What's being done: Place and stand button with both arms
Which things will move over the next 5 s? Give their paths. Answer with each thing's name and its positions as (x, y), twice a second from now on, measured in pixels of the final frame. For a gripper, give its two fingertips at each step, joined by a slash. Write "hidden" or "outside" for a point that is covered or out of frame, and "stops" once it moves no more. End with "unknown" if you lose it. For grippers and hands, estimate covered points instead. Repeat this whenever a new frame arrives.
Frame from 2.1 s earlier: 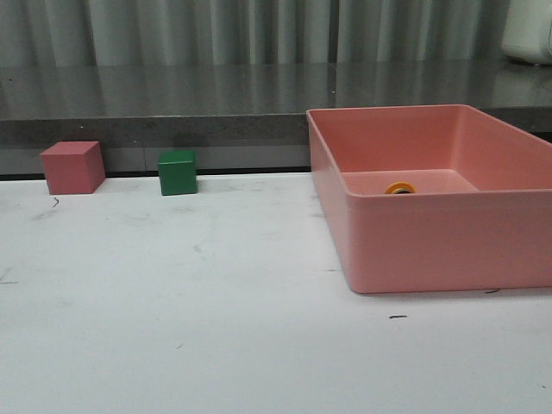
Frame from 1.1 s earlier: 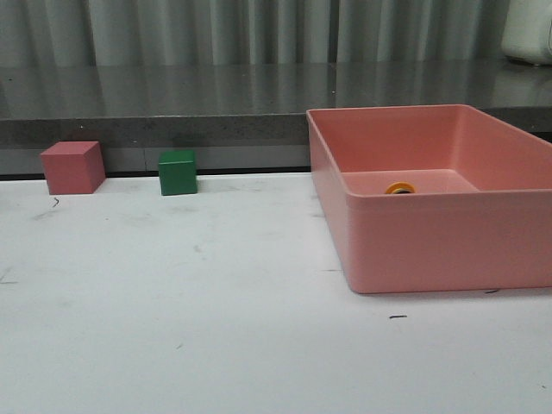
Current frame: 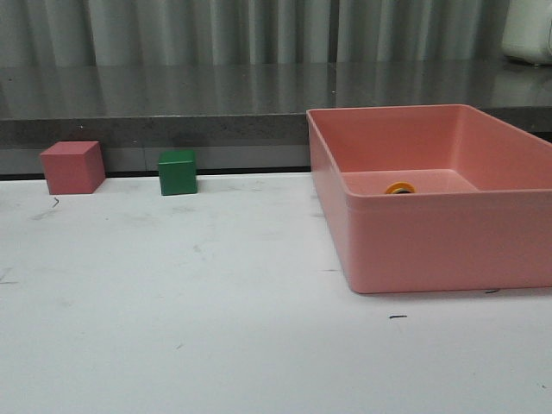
robot's right gripper: outside outside outside outside (442, 66)/(510, 63) (398, 144)/(461, 138) (383, 191)/(440, 187) (388, 197)/(445, 196) (389, 214)/(446, 212) (390, 226)/(441, 225) (397, 222)/(430, 222)

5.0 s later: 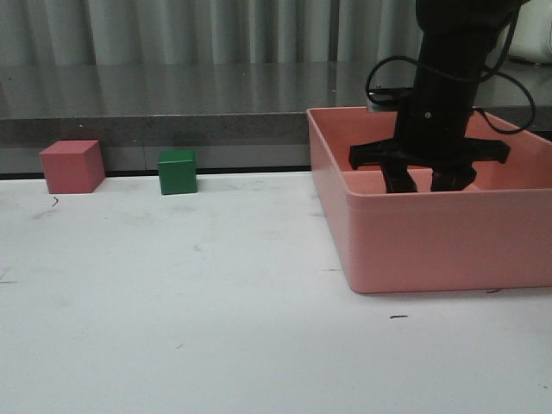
yellow-capped push button: hidden (434, 76) (401, 59) (238, 110) (187, 172) (136, 235) (129, 252) (124, 263) stops
robot's right gripper: (397, 220)/(430, 220) (411, 93)/(448, 93) (369, 71)/(410, 77) (207, 123)/(249, 130) (138, 210)/(179, 218) (104, 251)/(145, 260) (103, 263)/(145, 271) (98, 259)/(144, 268) (158, 82)/(210, 86) outside outside

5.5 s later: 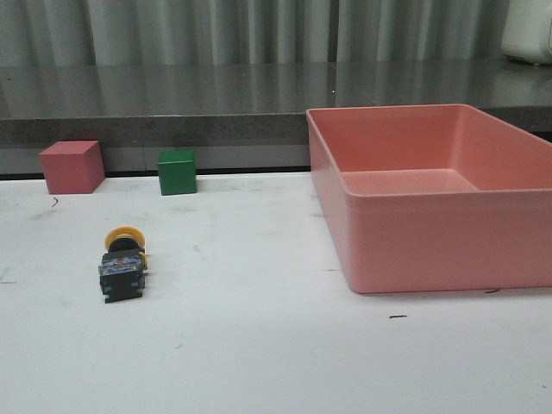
yellow-capped push button: (123, 265) (123, 265) (123, 265) (123, 265) (123, 265) (123, 265) (123, 265) (125, 265) (134, 265) (142, 256) (143, 193)
robot's left gripper: outside outside outside outside/(29, 158) (57, 174)/(127, 168) (80, 232)/(146, 225) (92, 258)/(154, 248) (96, 272)/(157, 261) (99, 276)/(138, 270) (118, 266)/(153, 259) (104, 200)/(138, 197)

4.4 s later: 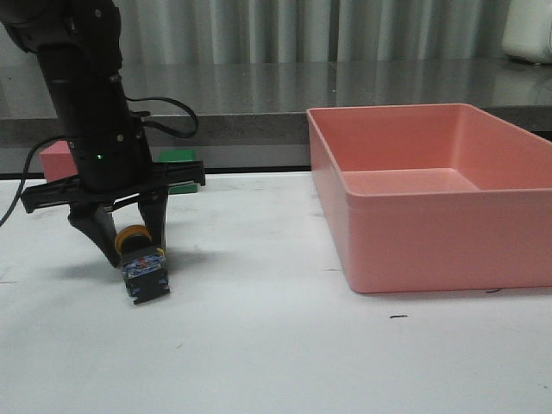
yellow-capped push button: (141, 265) (143, 202) (138, 154) (106, 169) (74, 184) (56, 209) (64, 253) (72, 257) (83, 257) (89, 254) (89, 254)
robot's left gripper: (118, 270)/(153, 263) (109, 214)/(143, 210) (136, 130)/(168, 132) (88, 114)/(118, 112) (59, 131)/(87, 135) (60, 197)/(86, 200) (71, 233)/(96, 236) (81, 235)/(105, 240) (77, 235)/(117, 244) (59, 176)/(100, 183) outside/(11, 96)

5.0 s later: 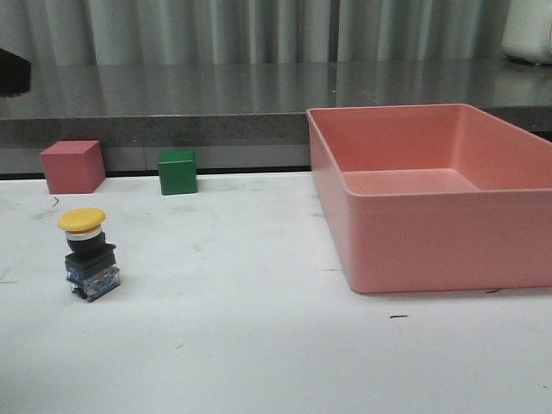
robot's left gripper: outside/(5, 92) outside outside stops

